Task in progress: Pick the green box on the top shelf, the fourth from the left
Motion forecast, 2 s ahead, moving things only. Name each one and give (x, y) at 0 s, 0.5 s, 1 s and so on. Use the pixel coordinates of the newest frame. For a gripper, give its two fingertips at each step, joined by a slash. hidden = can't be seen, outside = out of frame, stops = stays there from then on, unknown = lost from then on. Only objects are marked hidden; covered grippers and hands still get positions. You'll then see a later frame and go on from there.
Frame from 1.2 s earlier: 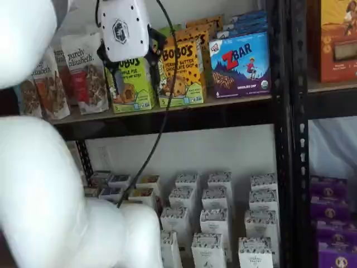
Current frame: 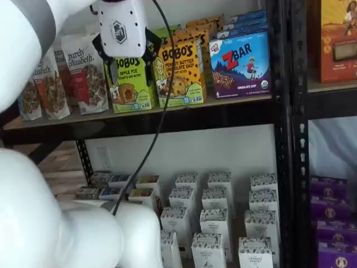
white gripper with black fingers: (114, 85)/(150, 85) (111, 81)/(146, 80) (107, 75)/(141, 74) (107, 69)/(139, 68) (108, 62)/(138, 61)

